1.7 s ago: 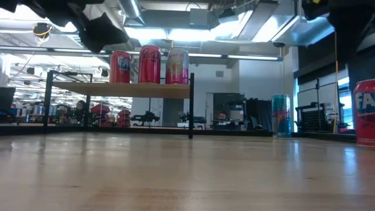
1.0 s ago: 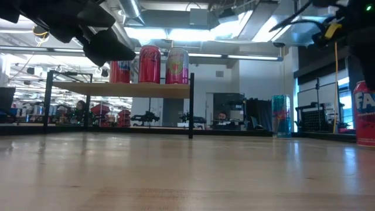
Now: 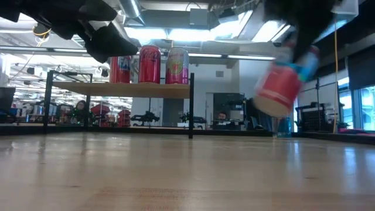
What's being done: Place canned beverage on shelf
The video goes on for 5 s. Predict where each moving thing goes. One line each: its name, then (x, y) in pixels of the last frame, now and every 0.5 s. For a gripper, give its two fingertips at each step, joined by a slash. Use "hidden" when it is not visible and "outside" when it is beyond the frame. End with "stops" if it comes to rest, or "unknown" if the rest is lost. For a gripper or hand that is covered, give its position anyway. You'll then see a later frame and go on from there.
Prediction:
red Fanta strawberry can: (286, 79) (232, 82) (209, 97) (202, 107) (197, 107) (197, 107) (197, 107) (165, 73) (133, 39) (122, 45) (121, 58)
robot's left gripper: (136, 50)/(115, 19) (132, 47)/(109, 16) (129, 52)/(107, 23) (128, 53)/(107, 25) (146, 65)/(139, 46) (192, 65)/(196, 48) (206, 84)/(215, 76) (205, 84)/(208, 77) (151, 25)/(148, 14) (129, 34)/(130, 28) (128, 49)/(130, 44)
robot's right gripper: (292, 63)/(287, 73) (230, 56)/(222, 63) (219, 89)/(210, 92) (223, 88)/(210, 91) (250, 37)/(238, 44) (270, 62)/(258, 67) (272, 66)/(259, 71) (271, 62)/(258, 68) (272, 62)/(258, 68) (264, 57)/(253, 63) (259, 60)/(249, 68)

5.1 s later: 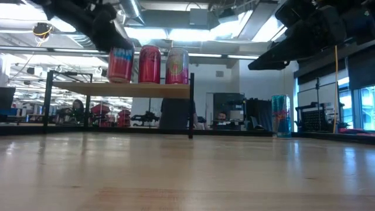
robot's left gripper: (129, 53)/(131, 48) (129, 57)/(130, 52) (129, 47)/(131, 40) (134, 19)/(130, 5) (140, 14)/outside (139, 9)/outside (139, 9)/outside (138, 11)/outside stops
robot's right gripper: (259, 60)/(249, 68) (259, 61)/(250, 68) (259, 61)/(250, 68) (259, 60)/(250, 68) (251, 56)/(256, 60) (268, 63)/(280, 64) (273, 84)/(285, 85) (271, 98)/(283, 98) (272, 101)/(283, 100) (267, 92)/(278, 92) (271, 92)/(282, 91)

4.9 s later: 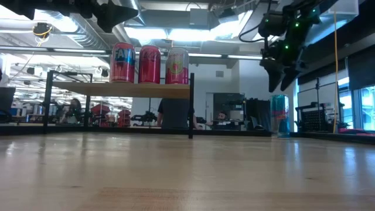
blue and silver Red Bull can: (280, 116) (280, 116) (279, 116) (279, 116) (279, 116) (278, 116) (275, 114) (245, 88) (203, 77) (180, 92) (176, 104)
robot's left gripper: (138, 12)/outside (138, 12)/outside (138, 12)/outside (138, 13)/outside (138, 12)/outside (138, 12)/outside (138, 12)/outside (141, 21)/(130, 1) (135, 54)/(130, 40) (135, 68)/(134, 57) (136, 67)/(134, 55)
robot's right gripper: (271, 91)/(282, 90) (269, 99)/(280, 97) (269, 99)/(279, 97) (268, 88)/(278, 86) (270, 100)/(284, 96) (267, 104)/(281, 101) (271, 111)/(279, 109) (246, 81)/(250, 83) (204, 64)/(208, 69) (175, 82)/(183, 87) (171, 89)/(181, 94)

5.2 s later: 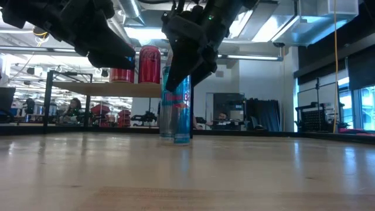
blue and silver Red Bull can: (176, 105) (176, 105) (176, 105) (176, 105) (173, 102) (170, 98) (167, 94) (137, 71) (107, 48) (96, 46) (99, 57)
robot's left gripper: (136, 67)/(134, 55) (137, 63)/(131, 48) (167, 54)/(163, 41) (185, 71)/(183, 62) (183, 74)/(181, 64) (185, 88)/(182, 81) (180, 66)/(177, 60) (129, 17)/(125, 8) (106, 15)/(107, 12) (109, 33)/(111, 32) (107, 45)/(110, 43)
robot's right gripper: (170, 89)/(181, 94) (217, 56)/(221, 63) (237, 88)/(239, 92) (236, 97)/(237, 101) (232, 92)/(234, 98) (232, 92)/(234, 97) stops

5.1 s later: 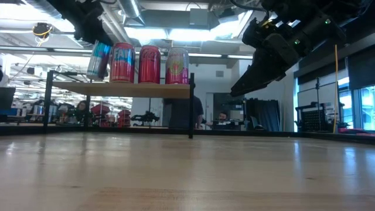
robot's left gripper: (108, 48)/(111, 45) (109, 53)/(112, 50) (108, 55)/(112, 52) (107, 42)/(111, 39) (112, 2)/outside (121, 10)/outside (142, 11)/outside (146, 7)/outside (146, 7)/outside (146, 7)/outside (144, 13)/outside
robot's right gripper: (232, 91)/(232, 95) (232, 91)/(232, 96) (232, 91)/(232, 96) (232, 91)/(232, 95) (230, 84)/(229, 89) (308, 38)/(301, 54) outside outside outside outside outside

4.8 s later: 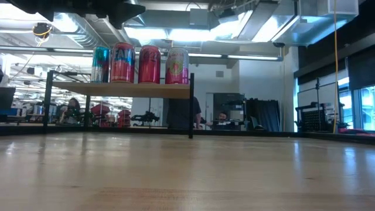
blue and silver Red Bull can: hidden (256, 49) (210, 65) (207, 90) (209, 96) (207, 102) (203, 105) (199, 105) stops
robot's left gripper: (146, 8)/outside (139, 9)/outside (131, 33)/(119, 18) (133, 40)/(123, 27) (134, 41)/(123, 29) (133, 42)/(123, 29) (134, 40)/(124, 27) (157, 39)/(149, 29) (183, 37)/(180, 26) (192, 40)/(190, 25) (194, 56)/(192, 38)
robot's right gripper: outside (282, 23)/(280, 38) (228, 43)/(225, 50) (222, 68)/(218, 71) (240, 71)/(236, 75) (229, 81)/(225, 85) (230, 76)/(223, 85) (246, 53)/(239, 63) (245, 66)/(242, 73) (248, 69)/(241, 75) (248, 68)/(240, 74)

